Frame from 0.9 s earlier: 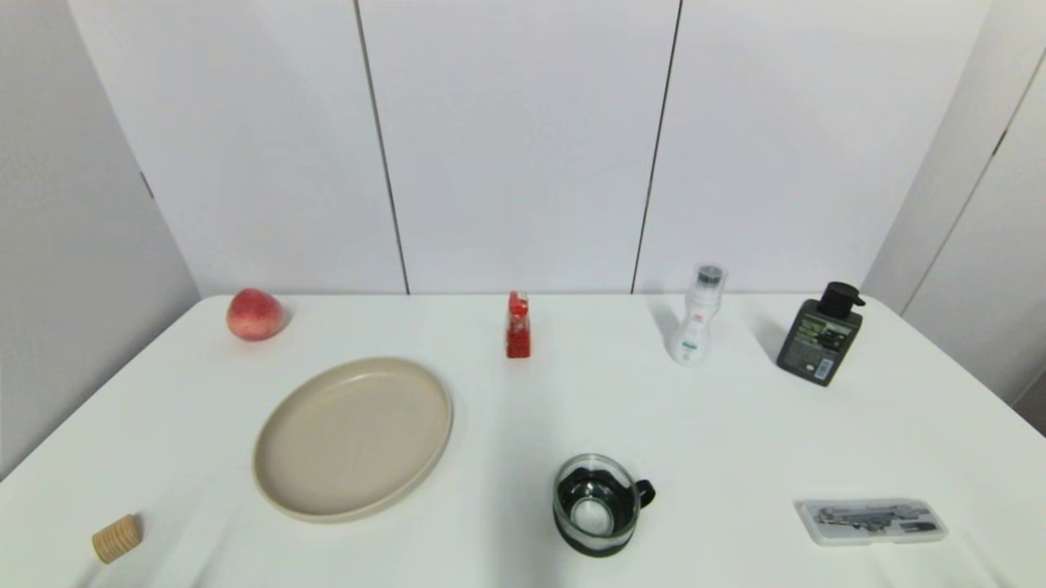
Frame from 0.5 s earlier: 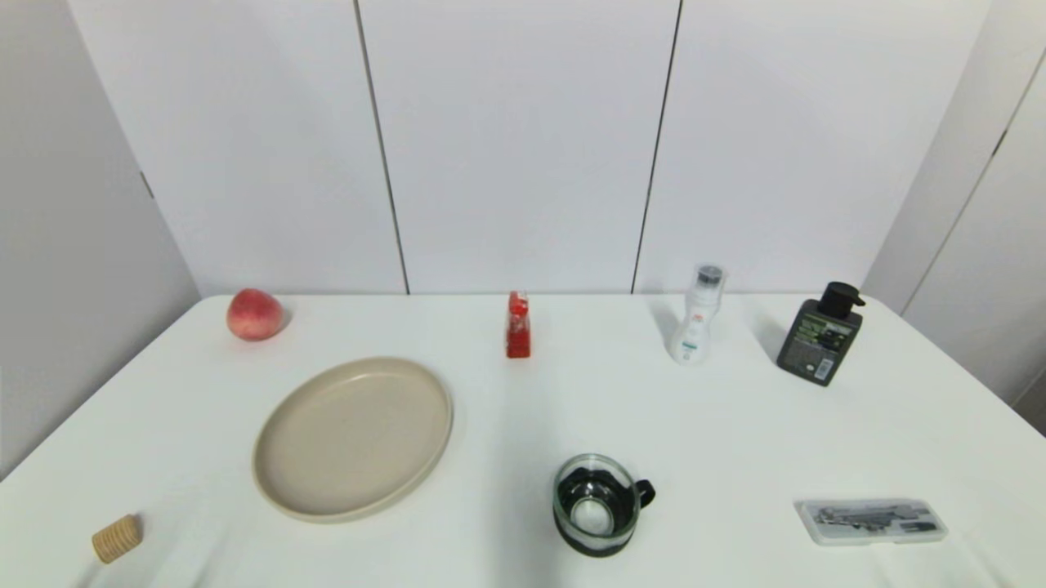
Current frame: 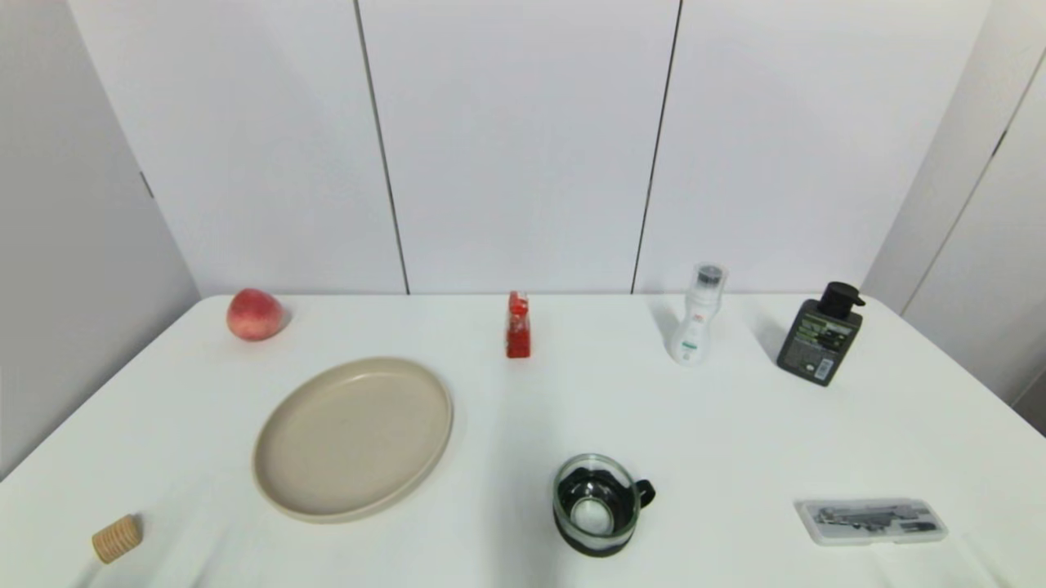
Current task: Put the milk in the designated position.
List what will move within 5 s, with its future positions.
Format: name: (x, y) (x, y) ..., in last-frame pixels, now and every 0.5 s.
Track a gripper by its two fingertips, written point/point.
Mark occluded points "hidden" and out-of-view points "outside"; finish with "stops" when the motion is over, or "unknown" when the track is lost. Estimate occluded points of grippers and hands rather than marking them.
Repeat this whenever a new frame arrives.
red milk carton: (518, 325) (518, 325) (518, 325) (518, 325) (518, 324) (519, 321) (520, 320) (515, 322) (510, 320) (399, 283) (239, 317)
robot's left gripper: outside outside/(111, 474) (310, 269)/(367, 322) (471, 281)/(523, 314) (467, 299)/(522, 319) (492, 310)/(549, 329) (495, 305)/(549, 321) (516, 308)/(531, 313) (515, 309)/(527, 313) (407, 259)/(421, 263) (236, 303)/(252, 306)

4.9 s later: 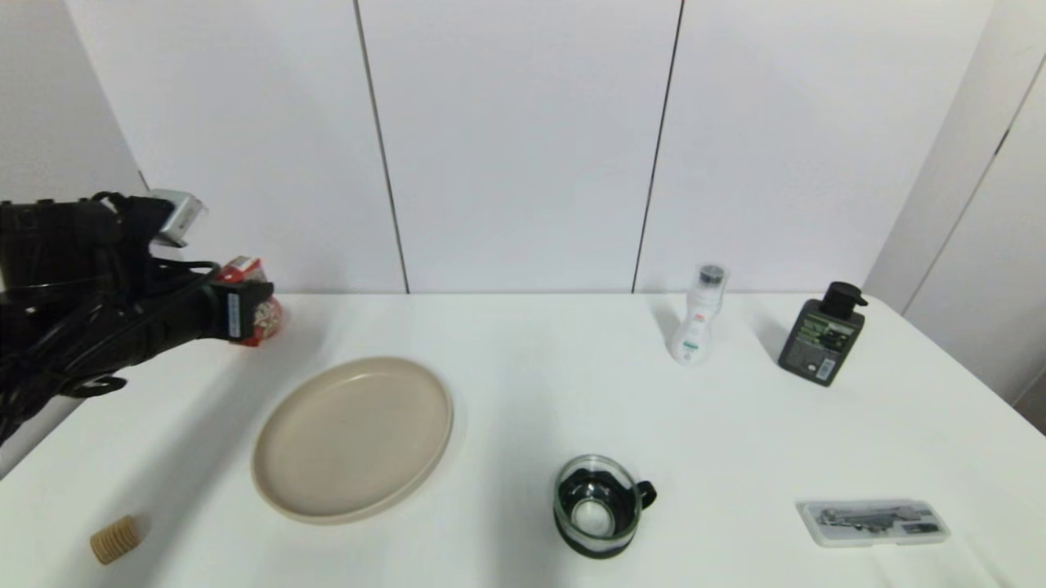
red milk carton: (250, 301) (209, 363) (213, 384) (220, 402) stops
robot's left gripper: (262, 286)/(278, 289) (217, 346)/(233, 348) (224, 365)/(239, 367) (226, 381)/(248, 383) (212, 382)/(265, 387) (185, 375)/(253, 379) (146, 372)/(228, 378) (53, 400)/(161, 410) outside/(69, 495) outside outside

